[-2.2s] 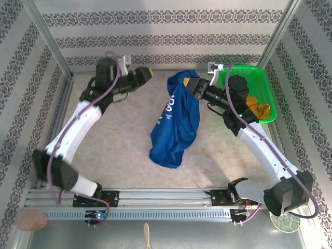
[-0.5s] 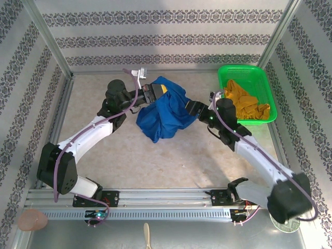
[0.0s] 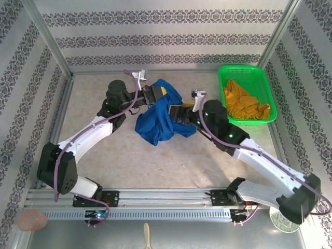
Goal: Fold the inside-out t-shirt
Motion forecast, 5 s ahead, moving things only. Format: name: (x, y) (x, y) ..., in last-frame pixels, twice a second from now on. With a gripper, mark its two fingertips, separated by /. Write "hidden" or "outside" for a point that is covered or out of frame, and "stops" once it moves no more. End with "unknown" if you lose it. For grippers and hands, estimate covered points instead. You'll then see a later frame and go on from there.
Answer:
blue t-shirt: (165, 116) (166, 114) (165, 120) (163, 126) (166, 129) (166, 130) (166, 130) (165, 130) (165, 129) stops
robot's left gripper: (167, 90)/(167, 90) (158, 88)/(158, 88) (145, 95)/(149, 90) (156, 111)/(163, 102) (171, 121)/(172, 120) (164, 117)/(164, 117) (163, 121)/(163, 121) (165, 119)/(165, 119) (156, 108)/(156, 108) (150, 113)/(157, 110) (158, 108)/(166, 109)
robot's right gripper: (171, 106)/(182, 105) (186, 96)/(186, 96) (178, 103)/(179, 103) (177, 113)/(177, 113) (177, 121)/(177, 121) (189, 148)/(198, 149) (177, 131)/(188, 132) (165, 120)/(171, 121) (169, 115)/(170, 115) (175, 105)/(175, 105) (176, 106)/(176, 106)

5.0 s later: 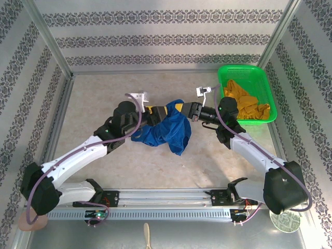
blue t-shirt: (167, 128) (167, 128) (165, 124) (164, 121) (163, 121) (163, 121) (164, 122) (166, 125) (169, 127) (169, 129) (168, 130)
robot's left gripper: (158, 108)/(166, 108) (166, 107)/(173, 107) (171, 93)/(171, 93) (169, 90)/(169, 90) (170, 89)/(170, 89) (170, 92)/(170, 92) (170, 92)/(170, 92) (167, 92)/(168, 91) (159, 97)/(164, 95) (177, 114)/(186, 117) (171, 115)/(171, 115)
robot's right gripper: (176, 106)/(176, 106) (176, 107)/(176, 107) (181, 105)/(181, 105) (188, 102)/(193, 104) (172, 106)/(181, 102) (174, 102)/(180, 100) (175, 101)/(176, 101) (181, 94)/(182, 94) (185, 90)/(185, 90) (180, 94)/(180, 94) (181, 93)/(186, 93)

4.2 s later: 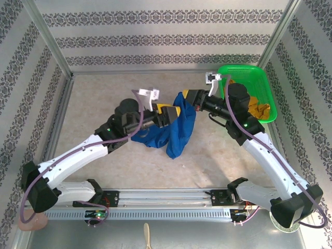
blue t-shirt: (170, 128) (169, 130) (168, 131) (167, 132) (168, 132) (168, 132) (167, 133) (167, 132) (165, 130) (164, 127) (162, 125)
robot's left gripper: (171, 106)/(179, 109) (177, 114)/(180, 114) (170, 115)/(170, 115) (172, 117)/(172, 117) (170, 122)/(172, 123) (161, 121)/(170, 124) (166, 111)/(174, 115) (173, 112)/(180, 115) (179, 95)/(179, 95) (178, 88)/(178, 88) (178, 87)/(178, 87)
robot's right gripper: (183, 92)/(183, 92) (182, 94)/(182, 94) (181, 98)/(190, 98) (168, 108)/(178, 107) (180, 105)/(181, 105) (184, 104)/(184, 104) (182, 109)/(182, 109) (182, 109)/(182, 109) (190, 101)/(195, 102) (180, 115)/(187, 113) (163, 123)/(170, 119)

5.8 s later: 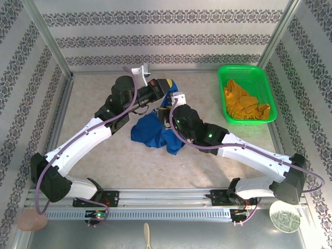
blue t-shirt: (162, 124) (166, 121) (170, 134) (170, 134) (170, 134) (171, 130) (175, 112) (179, 78) (172, 102) (169, 123) (170, 128)
robot's left gripper: (171, 82)/(171, 82) (165, 79)/(165, 79) (155, 86)/(165, 84) (141, 126)/(157, 123) (120, 142)/(135, 135) (131, 134)/(137, 132) (128, 69)/(128, 69) (102, 29)/(102, 29) (113, 42)/(114, 40) (117, 93)/(127, 83) (126, 116)/(139, 108)
robot's right gripper: (161, 109)/(167, 108) (177, 86)/(178, 86) (190, 63)/(190, 63) (185, 123)/(198, 125) (172, 115)/(185, 114) (182, 118)/(182, 118) (228, 49)/(229, 49) (247, 34)/(248, 34) (219, 54)/(220, 54) (191, 85)/(204, 88) (203, 143)/(218, 147)

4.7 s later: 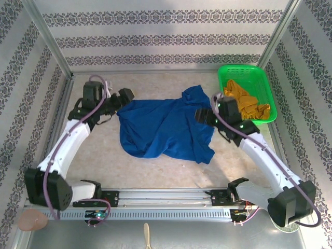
blue t-shirt: (170, 128) (170, 128) (182, 85) (198, 78) (186, 86) (172, 84) (164, 88) (160, 102) (166, 133) stops
robot's left gripper: (122, 104)/(133, 95) (125, 115)/(138, 108) (125, 114)/(138, 106) (136, 115)/(150, 110) (166, 138)/(181, 139) (171, 128)/(177, 128) (127, 75)/(127, 75) (131, 81)/(131, 81) (125, 126)/(138, 123) (124, 127)/(135, 128) (123, 128)/(132, 130)
robot's right gripper: (198, 114)/(213, 116) (200, 146)/(210, 149) (203, 28)/(203, 28) (201, 20)/(201, 20) (200, 13)/(200, 14) (203, 13)/(203, 13) (222, 19)/(222, 19) (213, 65)/(214, 65) (217, 130)/(217, 130) stops

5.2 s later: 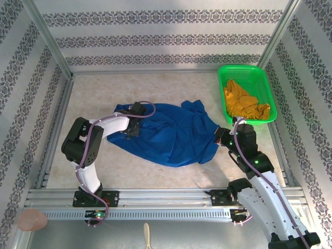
blue t-shirt: (167, 133) (175, 112) (176, 107) (176, 118) (175, 126) (172, 127) (172, 127) (180, 108) (191, 84) (178, 79) (167, 86)
robot's left gripper: (128, 130)/(130, 131) (106, 74)/(106, 74) (96, 66)/(96, 66) (112, 97)/(112, 97) (112, 115)/(112, 115) (113, 110)/(113, 110) (115, 109)/(115, 109) (109, 100)/(109, 100) (80, 41)/(80, 41) (73, 41)/(73, 41) (85, 32)/(85, 32)
robot's right gripper: (218, 130)/(218, 130) (234, 100)/(234, 101) (254, 69)/(254, 69) (221, 85)/(221, 85) (196, 75)/(202, 80) (201, 112)/(212, 116) (199, 144)/(210, 147) (208, 118)/(208, 118) (259, 30)/(259, 30) (265, 30)/(265, 30) (238, 6)/(238, 6)

